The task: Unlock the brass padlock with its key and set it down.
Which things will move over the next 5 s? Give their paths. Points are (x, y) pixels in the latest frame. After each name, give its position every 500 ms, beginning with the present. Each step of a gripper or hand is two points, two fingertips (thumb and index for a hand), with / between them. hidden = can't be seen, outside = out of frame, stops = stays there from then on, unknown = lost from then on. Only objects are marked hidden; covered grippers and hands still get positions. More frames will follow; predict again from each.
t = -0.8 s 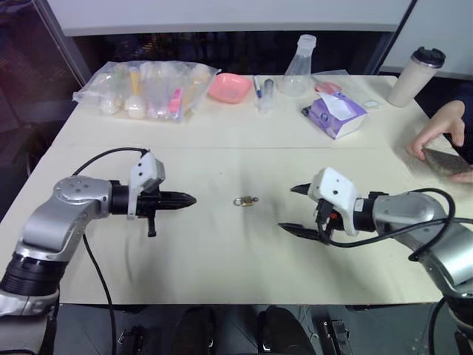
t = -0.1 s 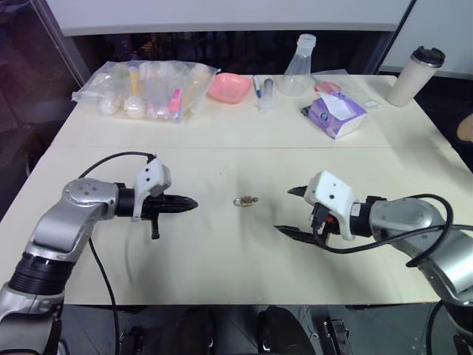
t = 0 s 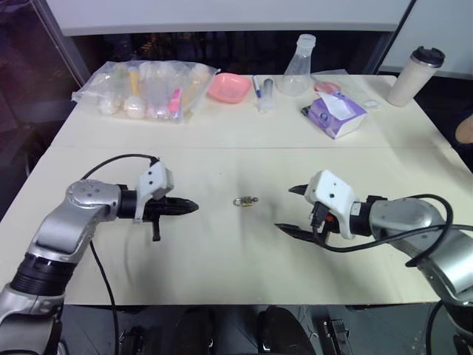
brass padlock: (243, 201) (243, 201) (243, 201) (241, 197) (238, 190) (235, 183) stops
small metal key: (254, 200) (254, 200) (254, 200) (252, 196) (250, 191) (247, 185) (247, 184) (247, 187) stops
left gripper: (198, 206)/(198, 208) (223, 201)/(226, 216) (242, 192)/(248, 216) (248, 186)/(253, 209) (245, 183)/(248, 201) (243, 180)/(243, 193) (244, 179)/(244, 189) (245, 181)/(244, 193) stops
right gripper: (288, 190)/(274, 224) (292, 186)/(276, 219) (300, 183)/(281, 215) (292, 178)/(275, 210) (272, 170)/(260, 202) (252, 161)/(245, 194) (245, 173)/(244, 187) (245, 184)/(244, 188) (245, 180)/(246, 190) (242, 169)/(245, 192) (239, 171)/(241, 191)
hand on the left: (458, 141)/(470, 143) (456, 138)/(469, 141) (457, 139)/(470, 142) (457, 134)/(470, 139) (456, 125)/(469, 134) (455, 116)/(468, 128) (459, 126)/(470, 134) (461, 135)/(471, 138) stops

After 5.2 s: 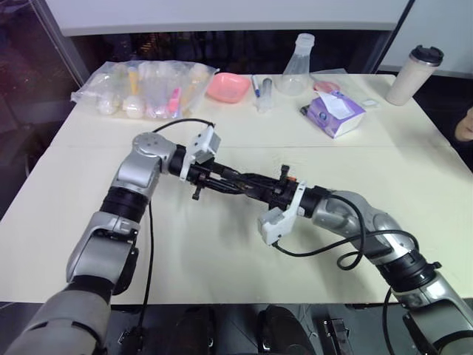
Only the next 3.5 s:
brass padlock: (236, 183) (233, 182) (233, 181) (234, 180) (235, 180) (240, 181) (247, 189) (247, 197)
small metal key: (248, 187) hidden hidden hidden hidden hidden hidden (253, 206)
left gripper: (246, 180)/(244, 192) (246, 175)/(243, 195) (241, 164)/(239, 190) (232, 163)/(232, 177) (232, 176)/(231, 182) (221, 183)/(220, 186) (205, 192)/(205, 194) (208, 196)/(208, 198)
right gripper: (239, 175)/(239, 189) (237, 177)/(238, 185) (237, 176)/(239, 183) (238, 175)/(239, 183) (238, 175)/(239, 183) (243, 177)/(244, 185) (249, 182)/(251, 196) (247, 184)/(250, 206)

